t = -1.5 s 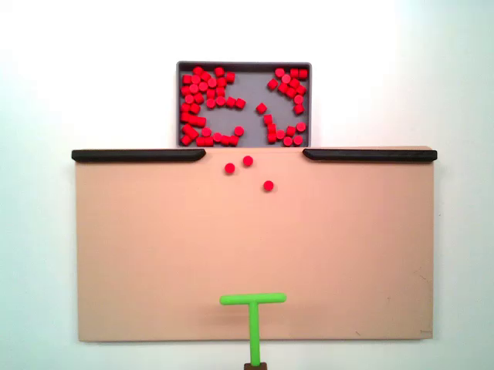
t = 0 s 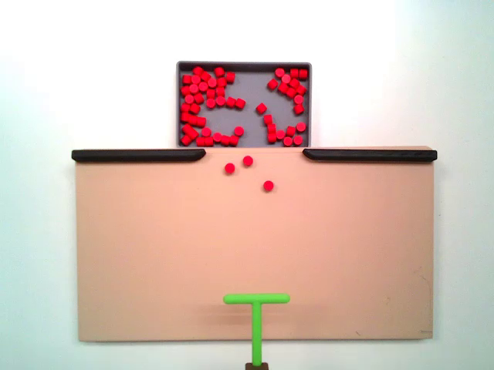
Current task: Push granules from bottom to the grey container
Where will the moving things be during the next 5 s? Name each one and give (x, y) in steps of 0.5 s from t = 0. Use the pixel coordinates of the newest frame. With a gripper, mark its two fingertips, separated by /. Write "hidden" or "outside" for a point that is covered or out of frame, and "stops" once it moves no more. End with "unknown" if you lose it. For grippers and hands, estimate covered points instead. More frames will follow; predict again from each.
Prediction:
green T-shaped pusher with brown handle: (256, 333) (255, 333) (259, 334) (263, 326) (265, 317) (266, 304) (256, 279) (247, 269) (245, 271) (245, 265) (250, 248)
black robot gripper: outside outside outside outside outside (251, 341)/(285, 341) (238, 312)/(271, 314) (230, 300)/(262, 302) (229, 301)/(260, 302) (230, 295)/(261, 296) (234, 277)/(265, 279)

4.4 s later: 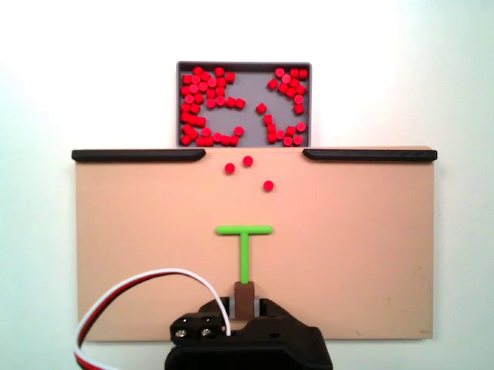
green T-shaped pusher with brown handle: (244, 268) (249, 251) (251, 234) (253, 216) (253, 202) (253, 188) (253, 184) (248, 204) (242, 224) (244, 280) (247, 311)
red cylindrical granule: (229, 168) (229, 168) (229, 166) (229, 165) (230, 153) (235, 140) stops
red cylindrical granule: (248, 161) (248, 161) (248, 161) (248, 161) (248, 152) (247, 133) stops
red cylindrical granule: (268, 186) (268, 186) (268, 176) (269, 167) (264, 142) (244, 82) (239, 78) stops
black robot gripper: (229, 298)/(260, 300) (234, 281)/(265, 282) (236, 263)/(266, 264) (237, 245)/(268, 246) (237, 230)/(268, 232) (238, 216)/(269, 217) (237, 215)/(269, 215) (231, 239)/(265, 239) (224, 263)/(262, 263) (225, 321)/(263, 322) (227, 354)/(266, 355)

